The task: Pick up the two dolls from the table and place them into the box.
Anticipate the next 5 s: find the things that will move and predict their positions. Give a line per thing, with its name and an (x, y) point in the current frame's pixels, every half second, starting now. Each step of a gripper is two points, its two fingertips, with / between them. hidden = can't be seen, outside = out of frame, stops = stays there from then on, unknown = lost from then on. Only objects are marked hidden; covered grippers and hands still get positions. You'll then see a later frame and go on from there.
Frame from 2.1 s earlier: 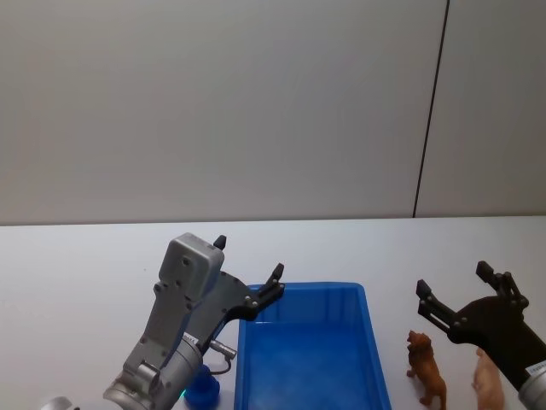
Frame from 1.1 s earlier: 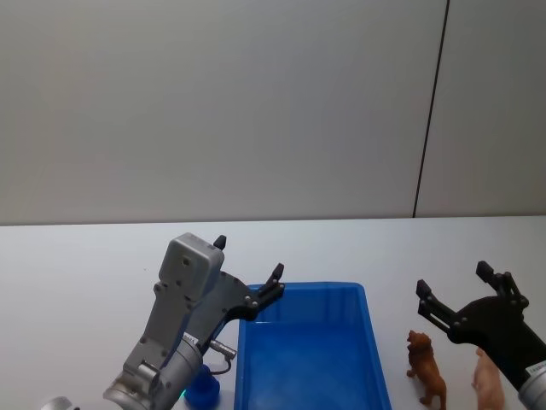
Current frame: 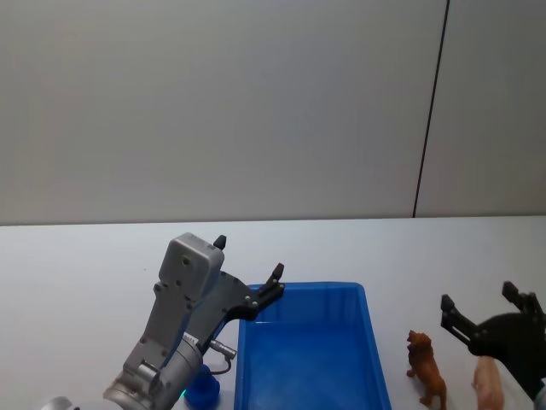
pink toy pig: (489, 384) (489, 384) (489, 384) (489, 384) (489, 380) (485, 354) (457, 318) (404, 300) (340, 345) (319, 364) (319, 363)
robot's right gripper: (444, 301)/(502, 288) (459, 335)/(518, 325) (458, 361)/(517, 353) (457, 379)/(506, 372) (474, 383)/(497, 380) (479, 360)/(501, 358) (449, 320)/(471, 315) (393, 304)/(413, 296) (327, 315)/(355, 299) (311, 327)/(360, 300) (352, 321)/(404, 299)

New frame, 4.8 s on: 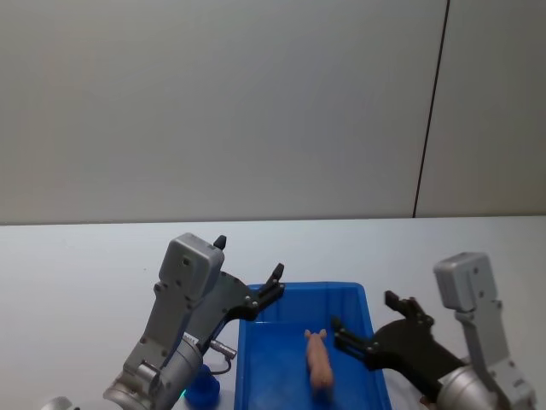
pink toy pig: (319, 363) (319, 363) (319, 363) (319, 363) (319, 363) (319, 363) (319, 363) (300, 355) (289, 350) stops
brown toy lion: (426, 369) (426, 369) (426, 369) (426, 369) (422, 366) (415, 335) (377, 309) (341, 338) (331, 365) stops
robot's left gripper: (222, 240)/(276, 268) (222, 240)/(276, 268) (222, 240)/(276, 268) (222, 240)/(276, 268) (222, 240)/(276, 268) (222, 240)/(276, 268) (222, 240)/(276, 268) (222, 240)/(276, 268) (222, 240)/(276, 268) (222, 240)/(276, 268) (212, 251)/(266, 276)
robot's right gripper: (334, 322)/(385, 298) (387, 330)/(442, 310) (407, 357)/(461, 340) (399, 383)/(445, 367) (411, 386)/(436, 377) (415, 355)/(431, 349) (370, 321)/(386, 313) (335, 321)/(365, 305) (340, 317)/(392, 294) (387, 310)/(443, 293) (406, 309)/(464, 294)

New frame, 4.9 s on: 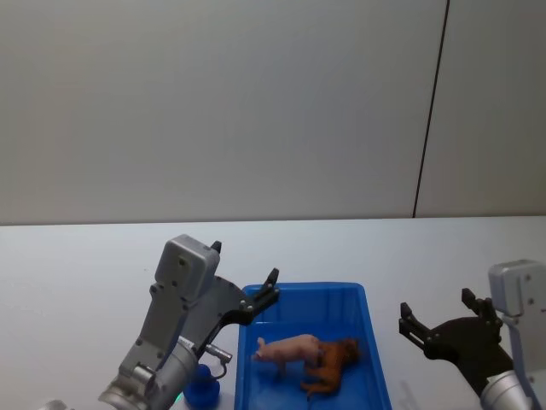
blue toy duck: (201, 388) (201, 388) (201, 388) (201, 388) (201, 388) (205, 379) (212, 356) (220, 334) (241, 313) (271, 367) (282, 382)
robot's left gripper: (216, 246)/(271, 273) (188, 275)/(243, 296) (170, 310)/(224, 329) (167, 340)/(219, 357) (172, 356)/(217, 373) (182, 366)/(205, 375) (189, 360)/(201, 365) (204, 324)/(212, 328) (240, 299)/(245, 303) (272, 290)/(297, 311) (276, 284)/(320, 323)
robot's right gripper: (404, 309)/(462, 294) (412, 309)/(470, 295) stops

